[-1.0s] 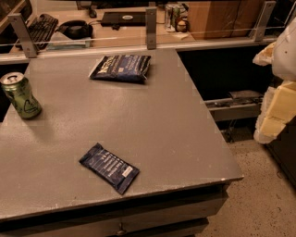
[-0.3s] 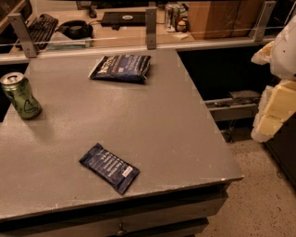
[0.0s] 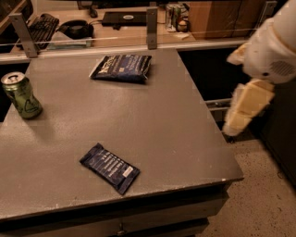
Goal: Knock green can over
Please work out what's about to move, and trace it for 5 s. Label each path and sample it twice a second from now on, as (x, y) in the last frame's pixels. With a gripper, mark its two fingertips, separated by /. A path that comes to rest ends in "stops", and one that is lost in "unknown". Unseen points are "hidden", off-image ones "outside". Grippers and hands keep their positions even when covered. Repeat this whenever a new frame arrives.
green soda can: (21, 96) (21, 96) (21, 96) (21, 96) (21, 96) (21, 96) (21, 96) (19, 98) (24, 96) (53, 85) (88, 89)
robot gripper with yellow fingers: (229, 131)/(229, 60) (162, 116)/(167, 55) (102, 101)/(113, 47) (89, 101)/(100, 45) (54, 99)/(65, 44) (22, 108)/(34, 52) (9, 115)/(21, 62) (5, 110)/(15, 76) (11, 102)/(20, 80) (42, 92)/(51, 70) (79, 97)/(86, 73)

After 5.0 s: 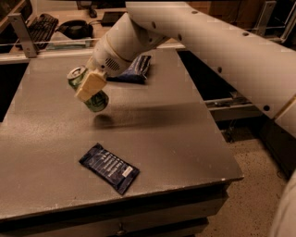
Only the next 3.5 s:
green soda can: (88, 89) (106, 95) (104, 100) (99, 103) (93, 111) (89, 118) stops
robot gripper with yellow fingers: (79, 97)/(86, 73) (99, 105)/(103, 79) (97, 110)/(100, 84) (91, 115)/(93, 88) (89, 123)/(91, 86) (94, 129)/(98, 80) (109, 127)/(117, 71) (120, 126)/(130, 66)

